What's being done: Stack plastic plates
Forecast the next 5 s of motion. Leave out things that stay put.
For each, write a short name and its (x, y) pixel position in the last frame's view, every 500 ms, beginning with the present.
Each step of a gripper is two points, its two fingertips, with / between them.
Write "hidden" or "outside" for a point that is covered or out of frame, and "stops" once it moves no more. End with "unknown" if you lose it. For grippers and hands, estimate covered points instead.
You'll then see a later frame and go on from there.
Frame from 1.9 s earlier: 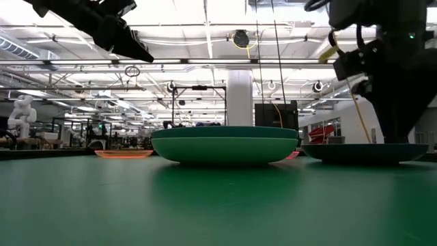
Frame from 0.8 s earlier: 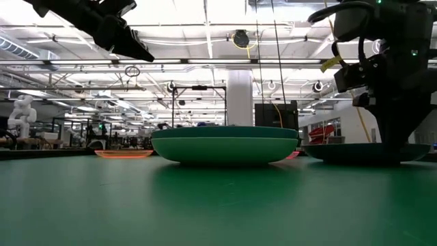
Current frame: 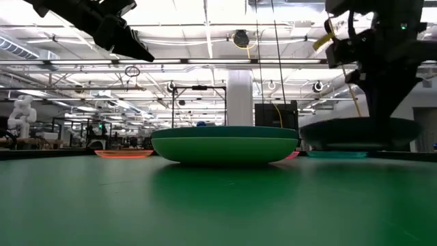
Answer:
dark green plate: (361, 134) (333, 103) (291, 92) (252, 101) (230, 109) (226, 108) (229, 114) (228, 129) stops
robot's right gripper: (377, 124)/(377, 124) (346, 94)/(346, 94) (304, 86)/(304, 86) (269, 90)/(269, 90) (254, 102)/(254, 102) (250, 101)/(250, 101) (255, 107)/(254, 107) (254, 106)/(250, 107) (252, 107)/(248, 107) (248, 85)/(247, 86) (264, 96)/(266, 97)

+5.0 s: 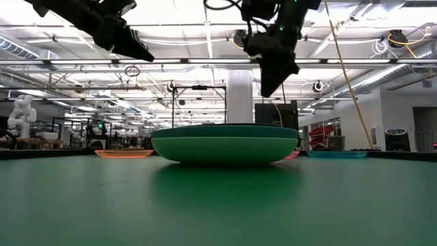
robot's right gripper: (264, 96)/(266, 97) (272, 107)/(276, 108) (278, 128)/(281, 129) (280, 132)/(283, 132) (280, 140)/(286, 140) (280, 151)/(288, 151) (282, 150)/(289, 150) (283, 151)/(290, 150) (283, 155)/(291, 154) stops

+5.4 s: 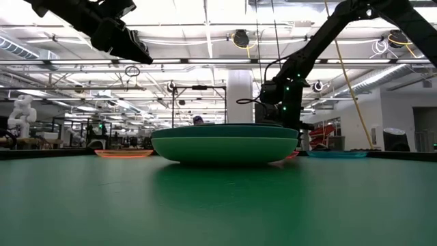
translucent pink plate: (274, 154) (275, 143) (276, 132) (273, 113) (247, 68) (225, 82) hidden hidden hidden hidden hidden
robot's right gripper: (286, 154)/(287, 154) (288, 154)/(288, 154) (289, 144)/(289, 144) (289, 107)/(289, 107) (270, 69)/(270, 69) (244, 77)/(244, 77) (244, 115)/(246, 116) (242, 115)/(249, 119) (239, 114)/(245, 115) (285, 128)/(290, 126) (318, 148)/(324, 144)

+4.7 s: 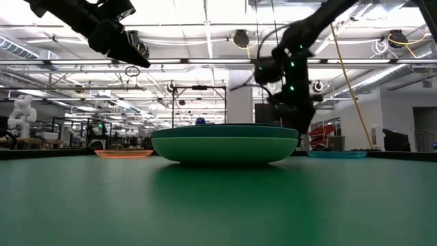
translucent blue plate: (337, 154) (337, 154) (337, 154) (335, 153) (332, 152) (327, 152) (312, 145) (286, 130) (251, 105) (226, 94) (221, 98)
robot's right gripper: (300, 137)/(305, 133) (316, 149)/(322, 145) (311, 149)/(316, 146) (315, 159)/(319, 157) (315, 159)/(315, 158) (309, 150)/(309, 150) (295, 139)/(295, 139) (280, 124)/(280, 124) (247, 92)/(247, 92) (248, 72)/(248, 72) (242, 90)/(242, 90)

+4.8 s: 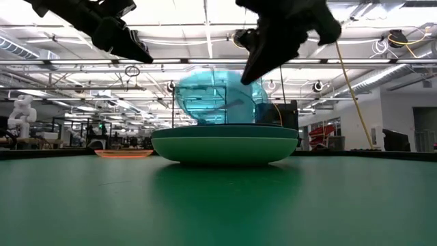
robot's left gripper: (153, 60)/(152, 61) (153, 60)/(152, 61) (153, 60)/(152, 61) (153, 61)/(152, 61) (152, 62)/(153, 60) (154, 84)/(158, 81) (143, 127)/(149, 127) (140, 138)/(140, 142) (136, 140)/(135, 144) (137, 140)/(137, 143) (135, 154)/(136, 157)
robot's right gripper: (243, 81)/(243, 81) (244, 100)/(243, 100) (242, 101)/(240, 101) (244, 104)/(240, 103) (257, 86)/(254, 84) (258, 52)/(256, 51) (282, 46)/(281, 46) (282, 48)/(281, 47) stops

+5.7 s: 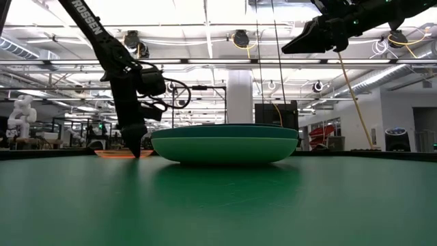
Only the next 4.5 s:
robot's left gripper: (135, 153)/(137, 157) (136, 155)/(136, 156) (136, 155)/(137, 156) (137, 144)/(137, 145) (141, 136)/(141, 136) (147, 138)/(146, 138) (144, 138)/(144, 139) (144, 142)/(145, 144) (139, 157)/(141, 160) (135, 153)/(135, 153)

